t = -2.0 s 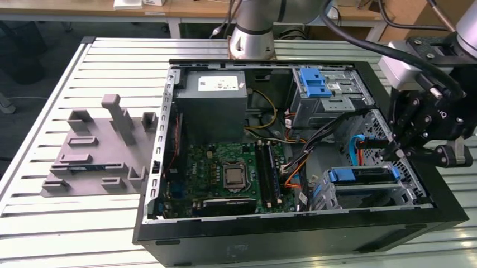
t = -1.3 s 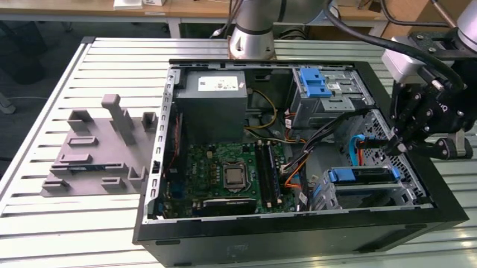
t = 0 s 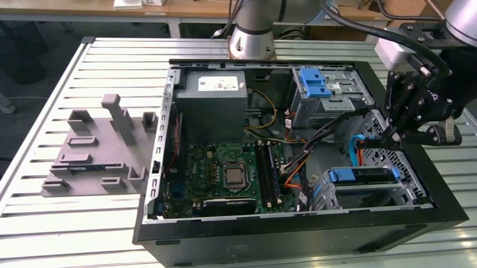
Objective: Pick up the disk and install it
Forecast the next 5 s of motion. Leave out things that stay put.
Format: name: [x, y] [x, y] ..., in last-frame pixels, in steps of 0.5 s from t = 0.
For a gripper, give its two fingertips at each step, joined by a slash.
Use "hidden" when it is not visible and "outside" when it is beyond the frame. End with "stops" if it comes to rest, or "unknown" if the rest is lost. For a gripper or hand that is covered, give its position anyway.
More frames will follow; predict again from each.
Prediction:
black power connector with red wires: [379, 144] [378, 143] [376, 143] [375, 143] [375, 143] [374, 145] [373, 146] [374, 148] [374, 152] stops
black robot gripper: [381, 147]/[382, 138] [379, 146]/[379, 137] [377, 144]/[378, 135] [375, 144]/[376, 135] [374, 144]/[375, 135] [373, 148]/[375, 139] [372, 149]/[374, 140] [373, 152]/[374, 144] [374, 156]/[376, 148] stops

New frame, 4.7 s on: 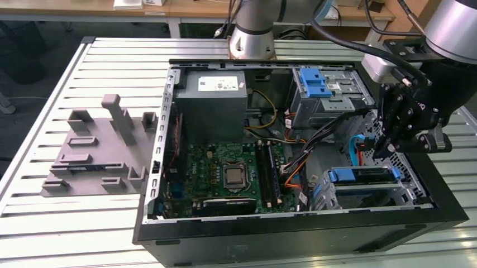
black power connector with red wires: [374, 153] [375, 155] [374, 158] [373, 160] [374, 162] [374, 164] stops
black robot gripper: [374, 157]/[376, 148] [374, 159]/[376, 150] [373, 162]/[375, 153] [371, 164]/[373, 155] [372, 166]/[374, 157] [373, 167]/[374, 158] stops

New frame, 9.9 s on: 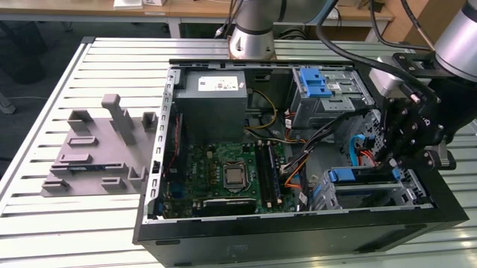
black robot gripper: [378, 170]/[376, 158] [377, 168]/[377, 157] [377, 167]/[377, 157] [377, 166]/[377, 157] [376, 166]/[377, 157] [376, 165]/[377, 156] [374, 165]/[375, 156] [371, 166]/[372, 157] [368, 166]/[369, 157] [365, 166]/[366, 157] [361, 166]/[363, 157]

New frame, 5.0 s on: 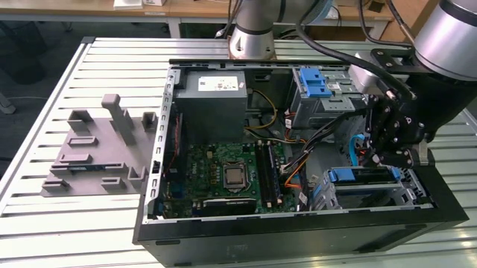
black robot gripper: [361, 166]/[363, 157] [363, 162]/[363, 153] [365, 158]/[364, 150] [367, 154]/[364, 146] [367, 150]/[364, 143] [367, 148]/[364, 141] stops

